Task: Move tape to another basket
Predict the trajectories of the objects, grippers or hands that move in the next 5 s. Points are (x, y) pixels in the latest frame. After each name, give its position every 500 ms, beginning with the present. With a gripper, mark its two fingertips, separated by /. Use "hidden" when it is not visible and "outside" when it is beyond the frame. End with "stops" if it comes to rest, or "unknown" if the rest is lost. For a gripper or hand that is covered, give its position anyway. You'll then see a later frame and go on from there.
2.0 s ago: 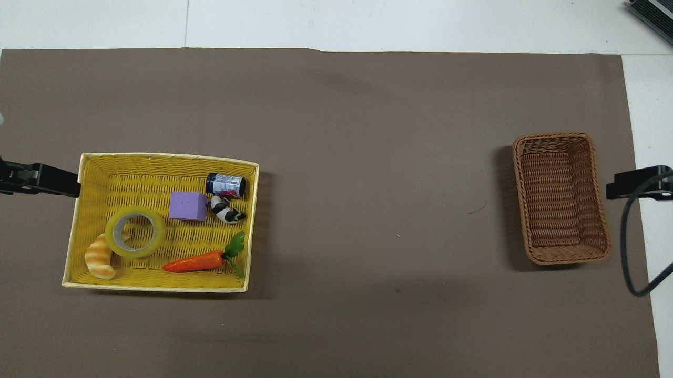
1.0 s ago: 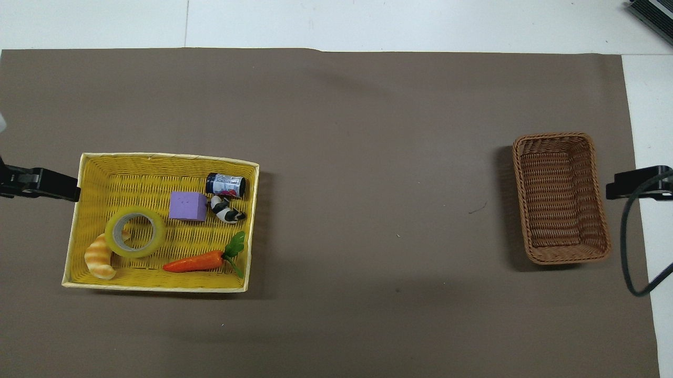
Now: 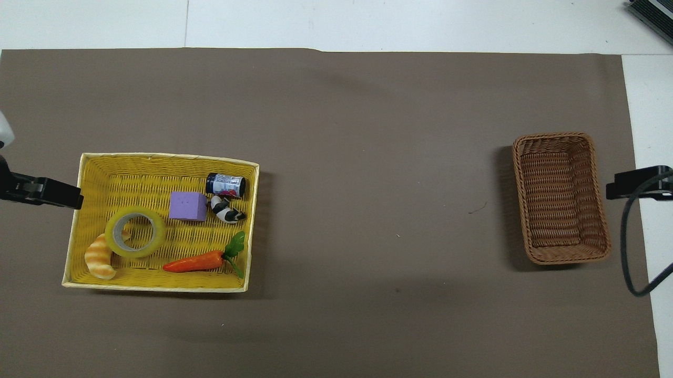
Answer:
yellow tape roll: (136, 232) (136, 232) (136, 232) (136, 232) (136, 232) (139, 230) (132, 220) (121, 197) (148, 191) (241, 202) (293, 212)
robot's left gripper: (75, 201)/(16, 195) (75, 211)/(21, 201) (93, 213)/(46, 203) (118, 223)/(77, 213) (135, 229)/(105, 222) (130, 227)/(121, 224) (114, 210)/(104, 207) (97, 191)/(86, 189) (156, 188)/(144, 187) (233, 203)/(222, 202) (283, 211)/(273, 211)
robot's right gripper: outside/(611, 192) outside/(611, 191) outside/(611, 191) outside/(611, 191) outside/(611, 191) outside/(614, 191) (670, 198)/(606, 192) (660, 199)/(598, 193) (562, 165)/(513, 162) (451, 159)/(414, 152) (396, 174)/(359, 162)

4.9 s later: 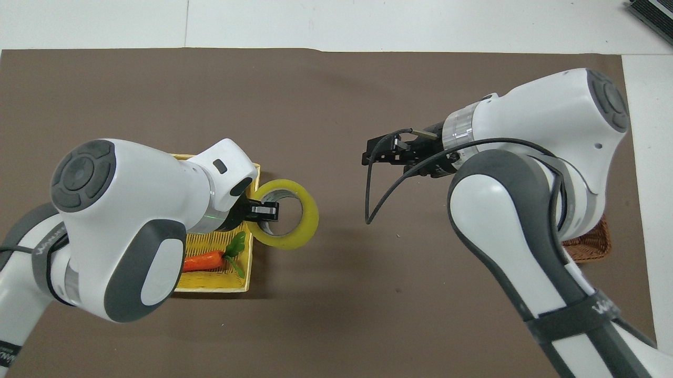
yellow tape roll: (283, 214) (320, 205) (345, 198) (369, 189) (388, 183) (482, 176) (559, 182) (564, 187) (560, 190) (558, 192) (555, 190)
robot's left gripper: (271, 214)/(261, 213) (314, 204)/(304, 205) (342, 196)/(333, 199) (360, 191)/(351, 194) (350, 172)/(319, 187) (282, 158)/(245, 171) (190, 149)/(143, 156) (107, 153)/(54, 154) (87, 166)/(32, 166) (79, 169)/(23, 167) (75, 168)/(20, 167)
robot's right gripper: (403, 171)/(365, 159) (381, 182)/(345, 169) (386, 185)/(352, 175) (379, 185)/(365, 180) (383, 185)/(383, 185) (459, 178)/(459, 178) (557, 181)/(557, 181) (560, 188)/(560, 188) (553, 189)/(553, 189) (555, 191)/(547, 190) (584, 171)/(566, 172)

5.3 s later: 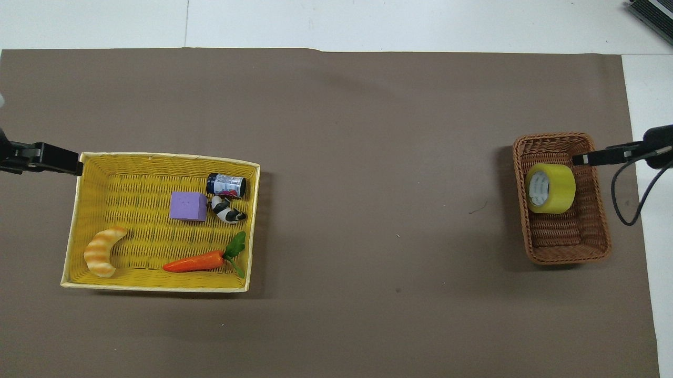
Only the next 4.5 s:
robot's right gripper: (603, 153)/(575, 158) (600, 140)/(561, 143) (545, 144)/(501, 140) (572, 151)/(522, 144) (656, 177)/(597, 161) (646, 202)/(587, 185) (654, 201)/(591, 190) (654, 207)/(590, 201) (661, 206)/(596, 201) (661, 205)/(596, 200)

